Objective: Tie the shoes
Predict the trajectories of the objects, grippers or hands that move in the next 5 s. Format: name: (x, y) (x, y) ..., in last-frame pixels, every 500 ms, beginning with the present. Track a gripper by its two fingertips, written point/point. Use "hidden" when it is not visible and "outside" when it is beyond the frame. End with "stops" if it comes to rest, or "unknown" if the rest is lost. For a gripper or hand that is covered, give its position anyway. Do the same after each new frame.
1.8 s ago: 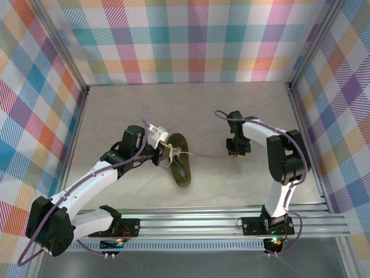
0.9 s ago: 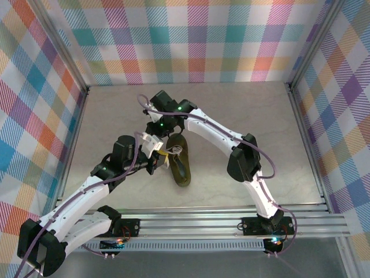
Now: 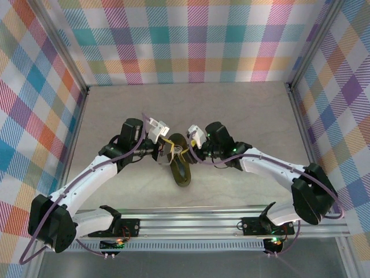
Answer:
white shoelace: (172, 155) (172, 155) (170, 155) (168, 156) (168, 156) (171, 154) (177, 153) hidden (184, 160) stops
robot's left gripper: (173, 145)/(173, 145) (173, 148)/(173, 148) (169, 143)/(173, 146) (144, 139)/(153, 137) (144, 147)/(153, 145) (155, 134)/(155, 134) (185, 157)/(185, 158) (204, 164)/(205, 165) (193, 150)/(200, 157) (154, 135)/(163, 138) (162, 136)/(168, 136)
robot's right gripper: (182, 153)/(188, 146) (171, 156)/(175, 145) (170, 151)/(170, 150) (170, 151)/(170, 151) (172, 151)/(172, 151) (177, 137)/(177, 137) (176, 144)/(176, 144) (176, 143)/(176, 143) (175, 143)/(175, 143) (171, 147)/(171, 147) (169, 148)/(169, 148)

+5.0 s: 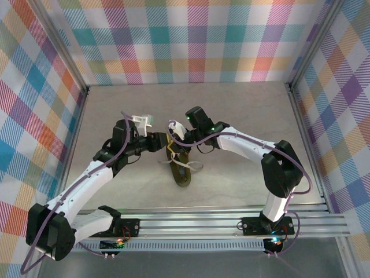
robot's left gripper: (161, 136)/(168, 136) (167, 136)/(172, 135) (171, 138)/(172, 138) (169, 137)/(170, 137) (168, 137)/(168, 137) (168, 139)/(168, 139) (167, 140)/(167, 140) (163, 138)/(164, 138) (163, 141)/(163, 141) stops
robot's right gripper: (169, 148)/(169, 148) (169, 149)/(169, 149) (172, 153)/(175, 147) (197, 157)/(203, 152) (193, 163)/(198, 158) (193, 166)/(198, 161) (207, 158)/(207, 158) (220, 161)/(220, 161) (213, 157)/(221, 156) (185, 151)/(189, 149) (179, 149)/(182, 146)

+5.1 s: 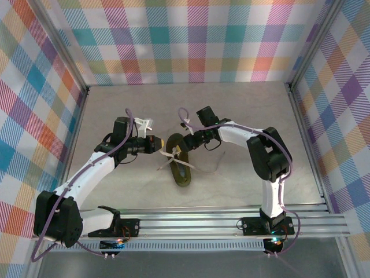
robot's left gripper: (163, 143)/(163, 143) (161, 145)/(161, 145) (160, 145)/(161, 145) (160, 145)/(161, 145) (160, 146)/(160, 146) (158, 149)/(158, 149) (152, 154)/(158, 154) (165, 148)/(170, 154) (177, 159)/(179, 165) (180, 163)/(180, 164) (175, 155)/(175, 155)

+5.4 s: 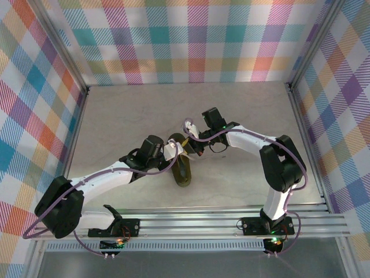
robot's left gripper: (172, 152)/(174, 154) (173, 149)/(177, 156) (177, 150)/(178, 154) (176, 150)/(178, 154) (173, 148)/(175, 154) (176, 156)/(178, 162) (176, 159)/(176, 160) (173, 153)/(173, 153) (174, 150)/(176, 154) (175, 148)/(178, 152) (177, 150)/(177, 150)

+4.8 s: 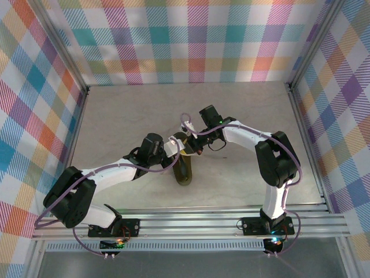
robot's left gripper: (176, 149)/(177, 150) (178, 147)/(178, 148) (177, 148)/(177, 149) (178, 148)/(178, 148) (178, 148)/(178, 148) (178, 147)/(178, 148) (178, 147)/(178, 147) (177, 148)/(177, 148) (177, 147)/(177, 148) (165, 139)/(171, 147) (160, 143)/(167, 150)
robot's right gripper: (180, 151)/(180, 151) (180, 153)/(181, 149) (187, 138)/(188, 136) (181, 145)/(181, 143) (181, 148)/(181, 146) (181, 149)/(181, 147) (180, 150)/(181, 148) (180, 151)/(180, 151) (182, 147)/(182, 147) (183, 145)/(183, 145) (184, 144)/(184, 144)

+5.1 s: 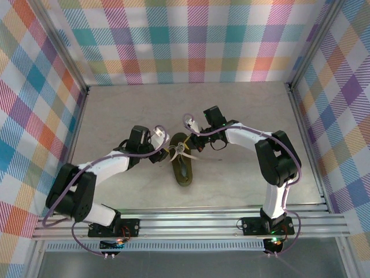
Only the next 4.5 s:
robot's left gripper: (160, 143)/(167, 151) (166, 153)/(166, 153) (174, 159)/(175, 159) (195, 166)/(198, 169) (165, 138)/(185, 150) (143, 144)/(160, 142) (167, 147)/(176, 142) (172, 146)/(178, 142) (174, 147)/(175, 146) (166, 143)/(167, 143)
robot's right gripper: (184, 145)/(184, 145) (184, 144)/(184, 144) (182, 140)/(182, 140) (174, 141)/(174, 141) (173, 142)/(175, 139) (180, 140)/(184, 135) (193, 165)/(198, 161) (188, 168)/(193, 165) (190, 166)/(191, 165) (193, 158)/(193, 158)

